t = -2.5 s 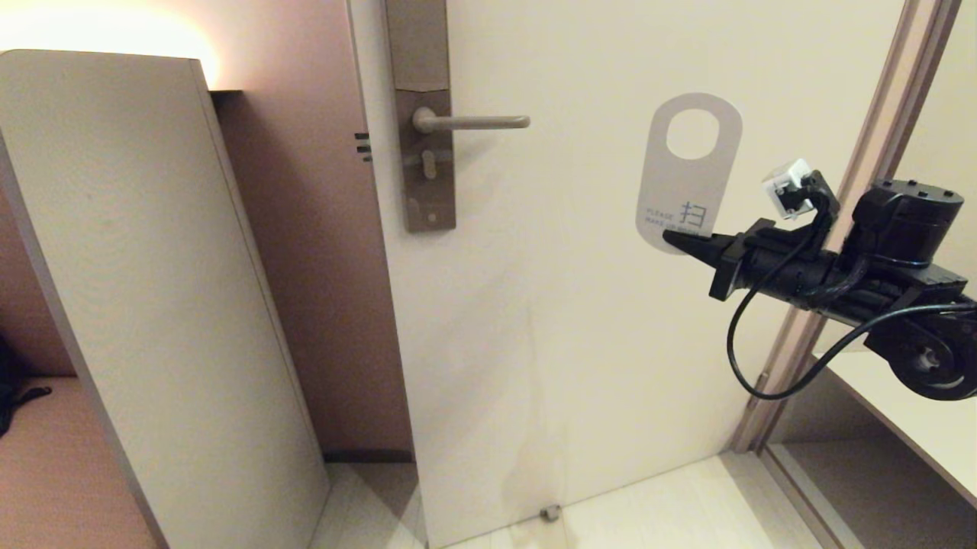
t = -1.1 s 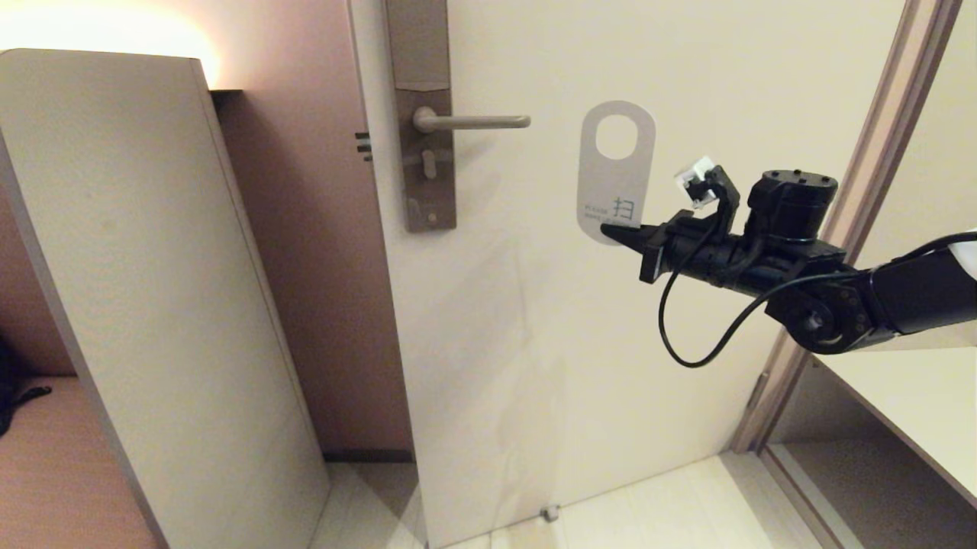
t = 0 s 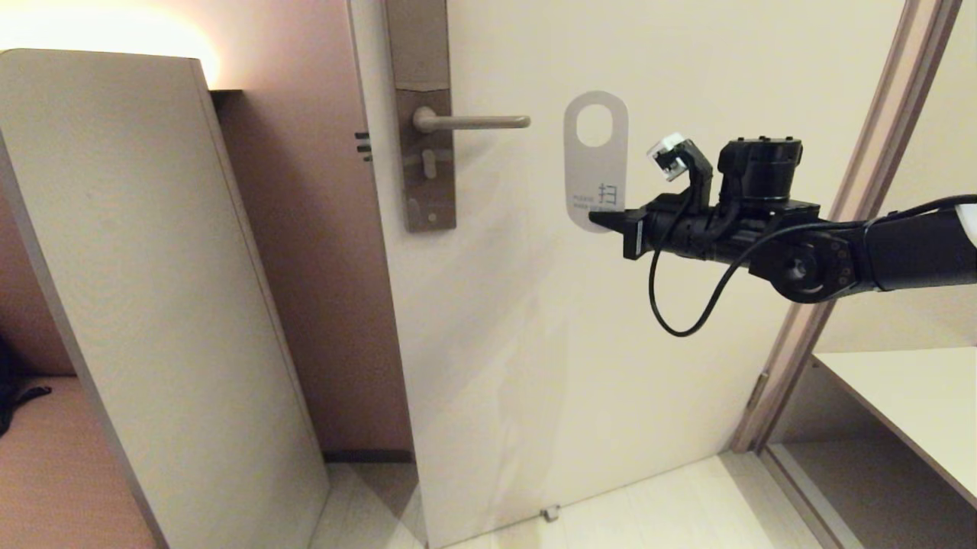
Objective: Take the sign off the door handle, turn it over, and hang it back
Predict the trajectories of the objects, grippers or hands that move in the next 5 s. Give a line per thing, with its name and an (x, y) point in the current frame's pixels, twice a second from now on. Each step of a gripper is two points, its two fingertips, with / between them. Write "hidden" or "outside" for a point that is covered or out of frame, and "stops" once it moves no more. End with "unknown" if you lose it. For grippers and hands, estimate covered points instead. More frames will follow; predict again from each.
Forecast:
double-sided door hanger sign: (595, 162) (576, 145) (556, 153) (547, 161) (538, 162) (529, 158) (520, 156) (512, 153) (511, 159) (514, 164) (516, 166)
robot's right gripper: (593, 211)/(594, 211) (574, 194)/(575, 194) (557, 199)/(558, 198) (549, 209)/(550, 209) (543, 209)/(544, 209) (537, 205)/(538, 205) (526, 205)/(527, 204) (518, 204)/(519, 203) (518, 209)/(519, 209) stops

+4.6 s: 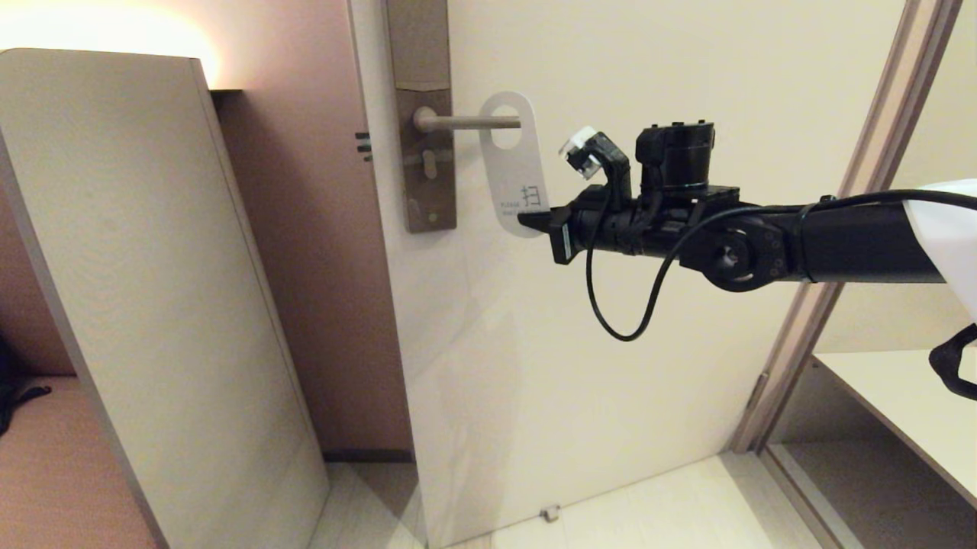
double-sided door hanger sign: (514, 165) (516, 166) (518, 168) (521, 170) (507, 169) (488, 168) (486, 171) stops
robot's right gripper: (522, 212)/(523, 211) (523, 212)/(524, 212) (526, 215)/(527, 214) (528, 219)/(529, 218) (519, 218)/(520, 217) (497, 215)/(498, 214) (484, 226)/(503, 207) (480, 235)/(514, 200) (485, 219)/(528, 182) stops

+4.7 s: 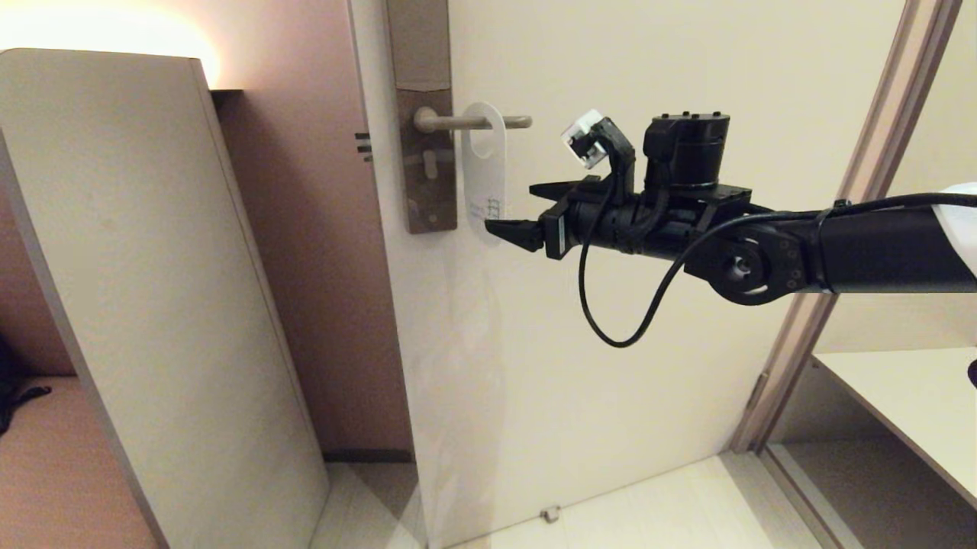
double-sided door hanger sign: (484, 174) (483, 174) (481, 174) (474, 174) (462, 175) (450, 175) (441, 175) stops
robot's right gripper: (488, 218)/(534, 184) (495, 214)/(529, 188) (520, 207)/(521, 206) (527, 205)/(528, 204) (503, 186)/(504, 185) (463, 176)/(464, 176) (435, 170)/(436, 170) (444, 180)/(446, 180) (447, 199)/(448, 198) (453, 209)/(454, 209) (454, 183)/(455, 182)

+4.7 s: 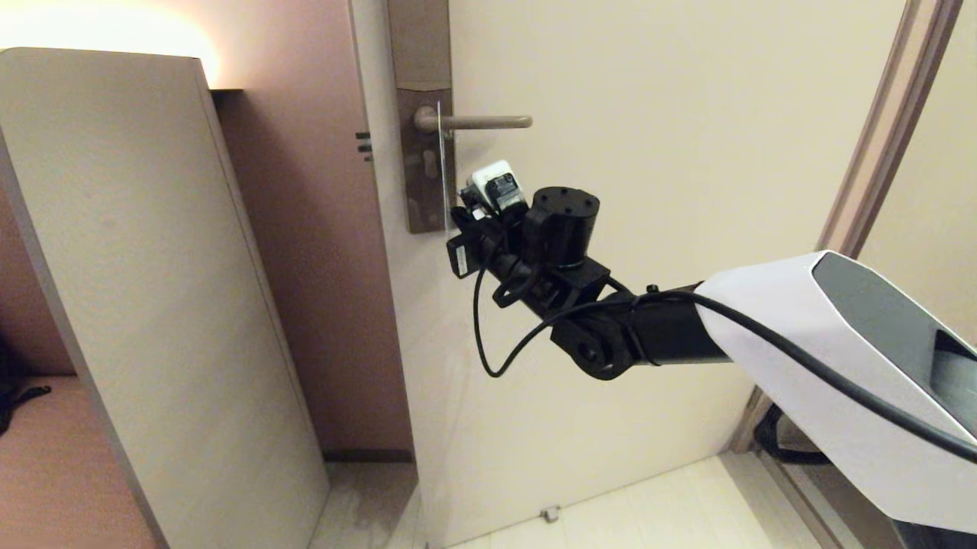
robot's right gripper: (456, 205)/(457, 205) (442, 176)/(444, 175) (414, 172)/(415, 172) (406, 198)/(407, 197) (424, 215)/(426, 214) (434, 224)/(435, 223) (456, 229)/(458, 228) (554, 209)/(556, 209) (713, 194)/(714, 193) (868, 217)/(870, 217) (971, 265)/(973, 265)

